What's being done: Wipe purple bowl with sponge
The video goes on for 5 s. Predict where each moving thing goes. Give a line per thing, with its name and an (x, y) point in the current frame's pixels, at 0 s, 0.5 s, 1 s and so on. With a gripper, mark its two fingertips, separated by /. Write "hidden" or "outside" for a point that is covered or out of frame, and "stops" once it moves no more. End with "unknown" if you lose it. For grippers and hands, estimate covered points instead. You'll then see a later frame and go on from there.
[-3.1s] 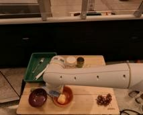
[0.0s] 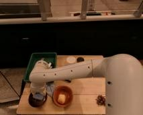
blue sponge: (38, 96) (30, 96) (30, 105) (36, 105) (37, 99) (34, 100) (36, 105) (41, 104) (35, 99) (34, 100) (38, 104)
robot's right gripper: (36, 95)/(35, 95) (27, 97)/(25, 97) (26, 106)/(25, 106) (37, 108)/(36, 108) (35, 99)/(34, 99) (24, 100)/(23, 100) (28, 107)/(26, 108) (38, 104)/(37, 105) (33, 97)/(32, 97) (26, 101)/(25, 102) (35, 104)/(33, 104)

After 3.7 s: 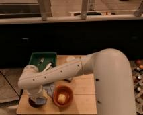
blue sponge: (41, 101) (32, 97) (35, 101) (38, 102) (37, 98) (34, 99) stops
robot's right gripper: (38, 101)/(37, 101) (29, 98)/(27, 98) (29, 104)/(27, 104) (36, 102)/(35, 103) (33, 97)/(32, 97) (31, 99)/(30, 99) stops

